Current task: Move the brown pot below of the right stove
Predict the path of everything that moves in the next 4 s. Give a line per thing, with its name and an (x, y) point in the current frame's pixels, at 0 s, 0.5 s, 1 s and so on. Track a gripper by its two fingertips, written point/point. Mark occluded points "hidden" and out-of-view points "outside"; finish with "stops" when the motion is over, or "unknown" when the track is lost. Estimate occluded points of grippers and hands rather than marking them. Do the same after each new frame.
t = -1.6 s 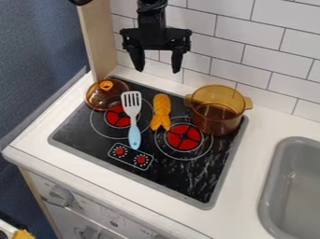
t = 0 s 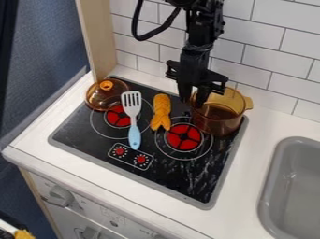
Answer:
transparent brown pot: (218, 110) (214, 105) (210, 101) (199, 116) (189, 143) (191, 161) (188, 165) stops
black robot gripper: (185, 102)/(198, 108) (180, 102)/(193, 105) (176, 102)/(188, 103) (166, 127)/(177, 124) (158, 162)/(168, 155) (161, 183)/(168, 176) (158, 188)/(171, 178) (150, 192)/(179, 176) (142, 167)/(183, 152)

